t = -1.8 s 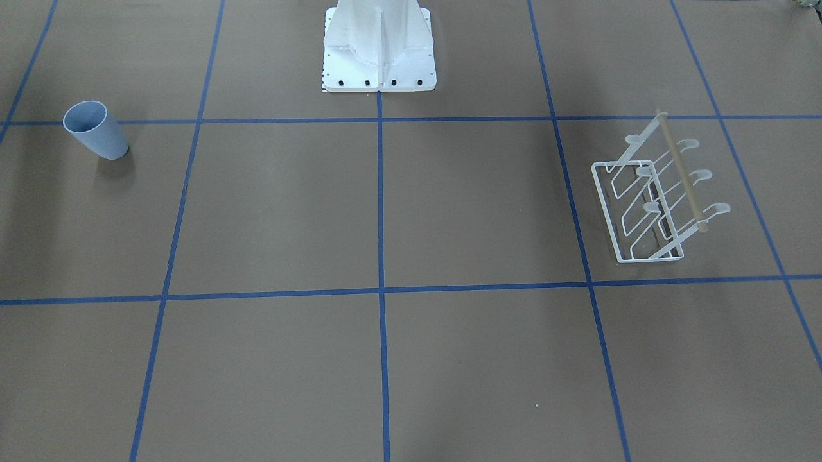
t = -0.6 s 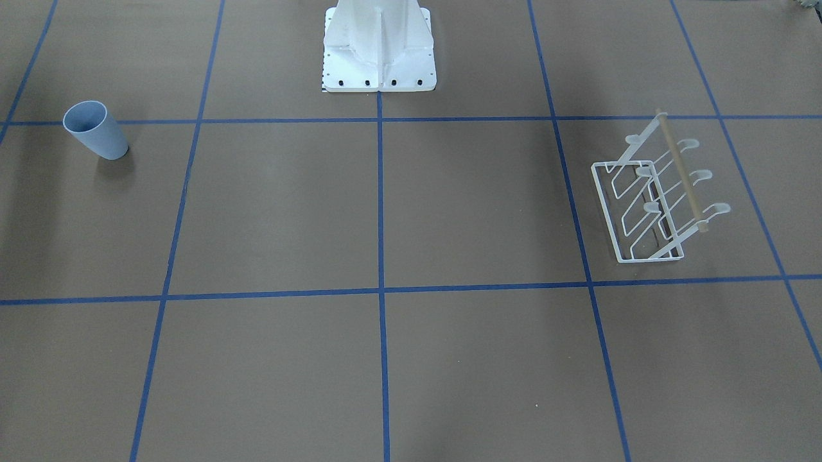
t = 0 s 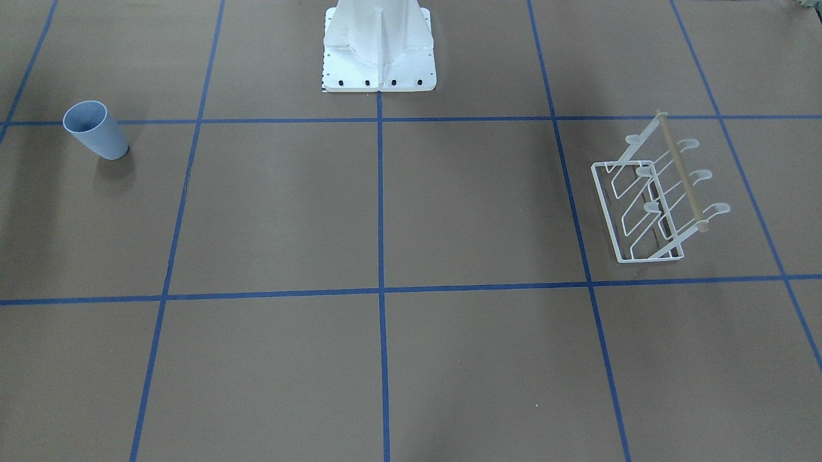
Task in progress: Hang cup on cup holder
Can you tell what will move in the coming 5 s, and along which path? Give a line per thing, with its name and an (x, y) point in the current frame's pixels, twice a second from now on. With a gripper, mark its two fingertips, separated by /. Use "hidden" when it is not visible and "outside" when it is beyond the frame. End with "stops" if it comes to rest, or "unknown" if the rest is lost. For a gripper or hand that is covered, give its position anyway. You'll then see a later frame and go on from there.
light blue cup: (98, 131) (98, 131) (98, 131) (98, 131) (98, 131) (98, 131) (98, 130) (99, 126) (103, 139) (144, 165) (203, 182)
robot's left gripper: outside outside outside outside outside outside outside outside outside/(808, 143) (769, 183)/(724, 167) (654, 181)/(616, 169)
robot's right gripper: outside outside outside (45, 127)/outside (70, 119)/(26, 133) (82, 117)/(40, 131) (85, 122)/(61, 129) (76, 124)/(74, 125) (76, 133)/(74, 133) (117, 171)/(115, 173) (199, 180)/(197, 181)

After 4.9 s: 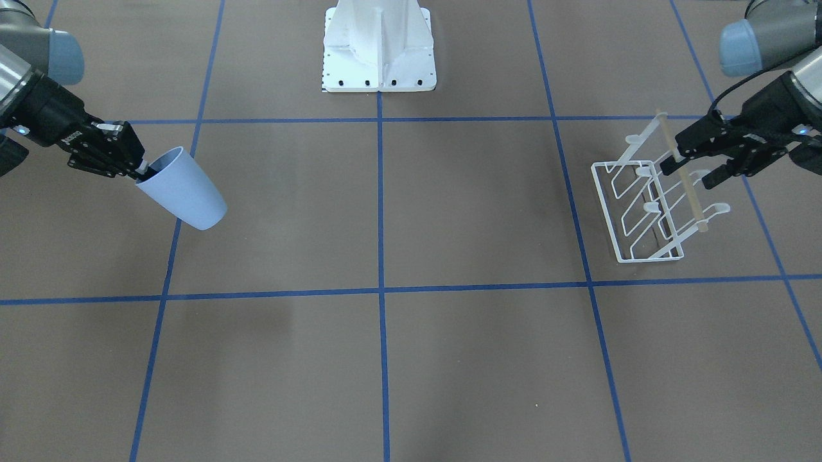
light blue cup: (182, 189) (299, 150) (328, 123) (344, 98) (360, 74) (359, 60) (359, 47) (362, 39) (370, 34) stops
robot's left gripper: (673, 183)/(635, 171) (568, 165)/(531, 153) (506, 159)/(479, 142) (469, 134)/(460, 117) (437, 98)/(435, 79) (427, 75)/(431, 58) (414, 60)/(421, 45) (397, 45)/(402, 30) (393, 45)/(397, 30) (391, 47)/(395, 34) (386, 45)/(389, 34)
robot's right gripper: (180, 184)/(178, 185) (277, 150)/(275, 151) (306, 125)/(304, 126) (321, 108)/(320, 109) (335, 77)/(335, 78) (344, 53)/(344, 54) (337, 47)/(337, 48) (346, 42)/(346, 43) stops

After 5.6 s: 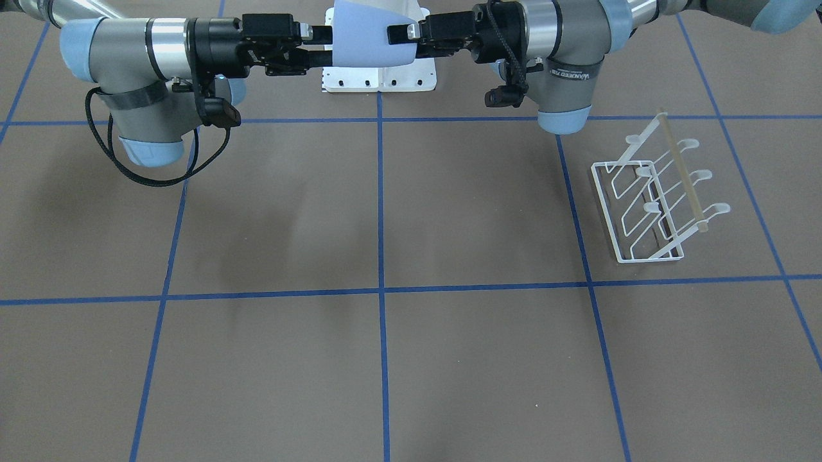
light blue cup: (372, 35) (471, 108) (569, 181) (657, 241) (701, 245) (712, 232) (691, 205) (670, 178) (664, 180) (658, 183) (656, 188)
robot's left gripper: (392, 51)/(394, 39) (450, 105)/(450, 87) (542, 185)/(533, 173) (687, 238)/(665, 236) (752, 249)/(714, 248) (730, 216)/(692, 218) (716, 174)/(675, 179) (700, 166)/(658, 169) (696, 167)/(656, 170) (688, 172)/(648, 175) (686, 178)/(645, 179)
robot's right gripper: (318, 40)/(324, 66) (245, 76)/(254, 110) (150, 155)/(146, 188) (47, 226)/(20, 250) outside outside outside outside outside stops

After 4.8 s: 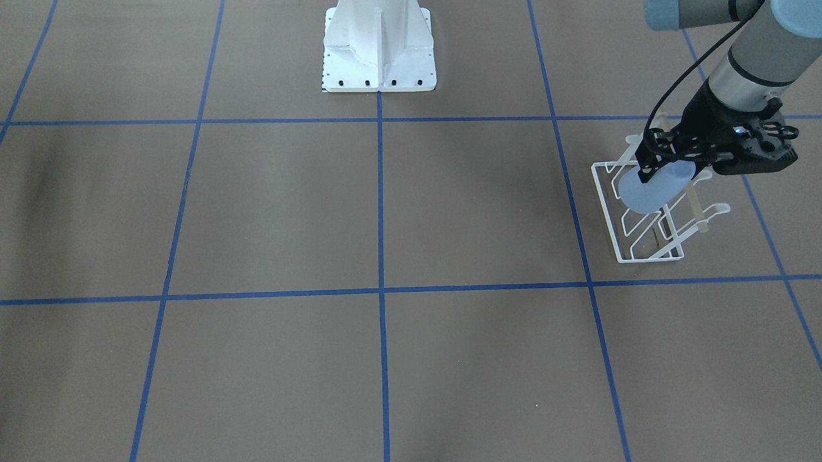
light blue cup: (655, 185) (657, 192) (660, 198) (662, 207) (661, 212) (656, 214) (641, 221) stops
robot's left gripper: (685, 175)/(644, 177) (688, 182)/(647, 183) (689, 190)/(649, 191) (690, 200)/(650, 201) (689, 204)/(650, 205) (687, 204)/(648, 206) (684, 203)/(640, 204) (686, 199)/(635, 197) (756, 197)/(699, 190) outside/(790, 170) outside/(810, 157)

